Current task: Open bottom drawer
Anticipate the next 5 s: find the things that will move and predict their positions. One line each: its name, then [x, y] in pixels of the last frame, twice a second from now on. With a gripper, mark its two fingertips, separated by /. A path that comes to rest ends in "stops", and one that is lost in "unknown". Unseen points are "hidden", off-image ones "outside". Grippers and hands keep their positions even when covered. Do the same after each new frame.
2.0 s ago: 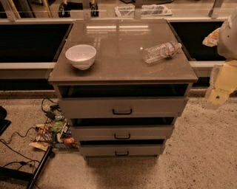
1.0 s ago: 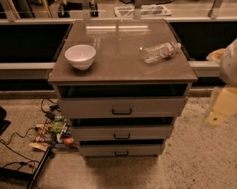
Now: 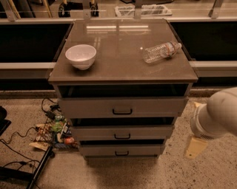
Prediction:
robot gripper with yellow fingers: [194, 103]/[188, 157] [187, 113]/[179, 162] [183, 120]/[176, 166] [178, 130]/[171, 174] [173, 144]/[166, 184] [169, 144]/[163, 183] [158, 145]/[155, 181] [152, 146]/[151, 180] [149, 146]/[148, 179] [146, 146]/[146, 179] [143, 145]/[144, 177]

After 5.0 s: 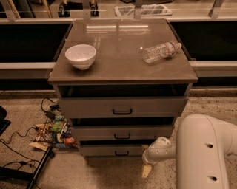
grey drawer with black handle: [122, 149] [122, 149] [122, 149] [122, 149] [122, 149] [122, 152] [122, 154] stops
robot gripper with yellow fingers: [143, 145]/[144, 177] [143, 144]/[143, 175] [144, 143]/[144, 173] [143, 143]/[143, 171] [141, 144]/[142, 169] [143, 148]/[144, 164] [147, 153]/[147, 164] [147, 153]/[147, 164] [146, 152]/[147, 165] [147, 149]/[148, 168] [147, 143]/[150, 176]

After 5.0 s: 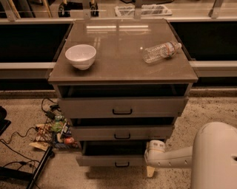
grey drawer with black handle: [122, 154] [122, 154] [122, 154] [122, 155] [122, 157] [122, 161] stops
robot gripper with yellow fingers: [147, 143]/[150, 176] [147, 143]/[148, 176] [146, 143]/[148, 177] [147, 149]/[149, 176] [149, 157]/[151, 174] [150, 166]/[152, 179] [150, 168]/[152, 180] [150, 163]/[151, 183] [149, 158]/[150, 186] [149, 157]/[150, 188] [150, 162]/[151, 188]

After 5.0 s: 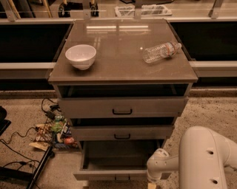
grey drawer with black handle: [122, 161] [122, 165] [122, 166] [122, 166] [122, 166] [122, 167] [122, 167] [122, 169] [122, 173] stops
robot gripper with yellow fingers: [150, 162]/[151, 188] [151, 171]/[152, 188] [151, 176]/[153, 188] [151, 176]/[152, 188] [151, 176]/[152, 188] [151, 176]/[152, 188] [152, 174]/[154, 188] [153, 182]/[155, 188] [154, 188]/[156, 188] stops

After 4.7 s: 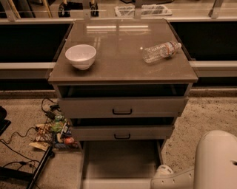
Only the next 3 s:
robot gripper with yellow fingers: [155, 188]/[156, 188] [154, 188]/[156, 188] [153, 185]/[156, 188] [155, 183]/[157, 188] [163, 185]/[165, 188] [177, 182]/[178, 188] [199, 165]/[197, 188]

